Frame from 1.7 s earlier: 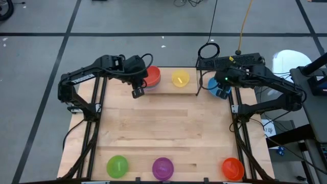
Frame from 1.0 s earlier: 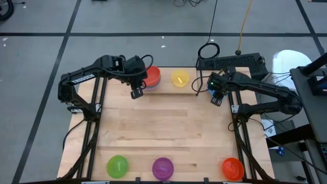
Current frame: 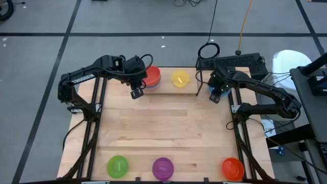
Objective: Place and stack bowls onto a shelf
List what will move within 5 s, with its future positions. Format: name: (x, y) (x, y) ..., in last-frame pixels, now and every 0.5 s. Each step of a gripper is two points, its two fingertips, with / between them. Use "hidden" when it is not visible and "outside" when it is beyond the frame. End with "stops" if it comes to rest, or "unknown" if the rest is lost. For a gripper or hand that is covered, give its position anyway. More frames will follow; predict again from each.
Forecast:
blue bowl: (219, 87) (219, 86) (219, 85) hidden (218, 51) (200, 56) (177, 62) (154, 68) (152, 72) (149, 76) (148, 78)
robot's left gripper: (142, 83)/(142, 84) (142, 83)/(142, 84) (141, 83)/(142, 85) (141, 83)/(142, 85) (139, 84)/(140, 85) (133, 77)/(134, 79) (126, 75)/(127, 77) (124, 76)/(125, 77) stops
robot's right gripper: (211, 94)/(213, 90) (210, 94)/(211, 91) (210, 90)/(211, 89) (216, 82)/(216, 82) (215, 65)/(215, 65) (186, 66)/(186, 66) (162, 74)/(162, 74) (156, 81)/(156, 81) (155, 86)/(155, 86) (155, 88)/(155, 87) (154, 85)/(153, 82)

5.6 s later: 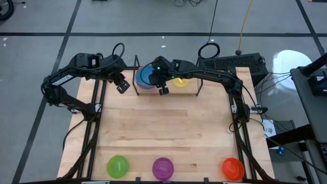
robot's left gripper: (124, 76)/(125, 78) (124, 76)/(125, 78) (124, 77)/(125, 78) (124, 77)/(125, 78) (124, 77)/(125, 78) (124, 77)/(125, 78) (124, 77)/(125, 78) (126, 83)/(127, 85) (142, 113)/(143, 115) (154, 146)/(154, 148) (155, 146)/(155, 148)
robot's right gripper: (152, 83)/(151, 79) (151, 82)/(150, 78) (153, 77)/(153, 77) (154, 81)/(154, 81) (155, 82)/(155, 82) (153, 77)/(153, 77) (154, 80)/(154, 80) (166, 73)/(166, 73) (194, 70)/(194, 70) (205, 68)/(205, 68) (205, 68)/(205, 68)

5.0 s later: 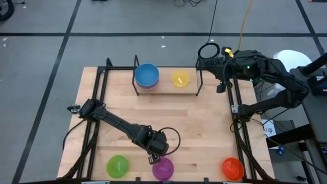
robot's left gripper: (154, 146)/(155, 148) (157, 150)/(157, 152) (159, 159)/(159, 160) (159, 159)/(159, 161) (157, 161)/(158, 163) (155, 155)/(155, 157) (155, 156)/(156, 158) (156, 156)/(157, 158) stops

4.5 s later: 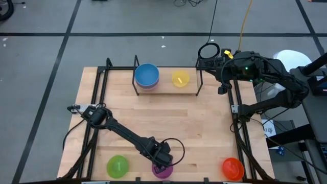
translucent purple bowl: (162, 168) (164, 162) (165, 157) (170, 132) (174, 95) (177, 77) (178, 76) (179, 75) stops
robot's left gripper: (158, 156)/(158, 157) (158, 155)/(158, 156) (161, 151)/(161, 151) (169, 120)/(169, 120) (171, 84)/(171, 84) (172, 62)/(172, 62) (172, 59)/(172, 59) (175, 68)/(175, 68) (175, 69)/(176, 69) (176, 68)/(176, 69) (177, 66)/(177, 67)
robot's right gripper: (206, 70)/(206, 70) (206, 70)/(206, 70) (206, 70)/(206, 70) (209, 69)/(209, 69) (216, 67)/(216, 67) stops

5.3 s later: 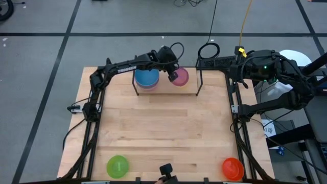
translucent orange bowl: (233, 169) (233, 169) (233, 169) (233, 169) (233, 169) (233, 169) (233, 169) (233, 169) (233, 169) (229, 164) (219, 143)
robot's left gripper: (176, 68)/(176, 69) (176, 69)/(177, 70) (173, 73)/(174, 74) (159, 91)/(159, 92) (148, 101)/(148, 103) (147, 102)/(147, 103) (147, 102)/(147, 103) (147, 102)/(147, 103) (148, 103)/(148, 105) (147, 104)/(148, 105) (147, 101)/(147, 102)
robot's right gripper: (216, 67)/(216, 67) (216, 67)/(216, 67) (219, 74)/(219, 74) (222, 87)/(222, 85) (227, 119)/(226, 116) (229, 140)/(228, 137) (227, 155)/(226, 152) (231, 161)/(230, 157) (230, 162)/(229, 159) (227, 156)/(227, 156) (226, 135)/(226, 135)

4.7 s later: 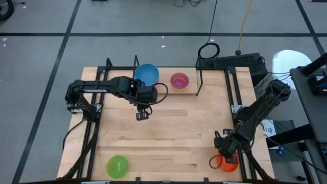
translucent orange bowl: (227, 160) (213, 131) (196, 103) (180, 80) (179, 77) (180, 78) stops
robot's left gripper: (147, 104)/(147, 105) (147, 100)/(147, 101) (147, 95)/(148, 97) (147, 91)/(147, 93) (146, 89)/(146, 90) stops
robot's right gripper: (226, 152)/(226, 152) (221, 124)/(221, 123) (199, 94)/(199, 94) (181, 69)/(181, 69) (182, 68)/(182, 68) (183, 72)/(183, 72) (181, 73)/(182, 71) (181, 68)/(182, 64) (179, 65)/(179, 65) (177, 70)/(177, 70) (175, 72)/(175, 72)

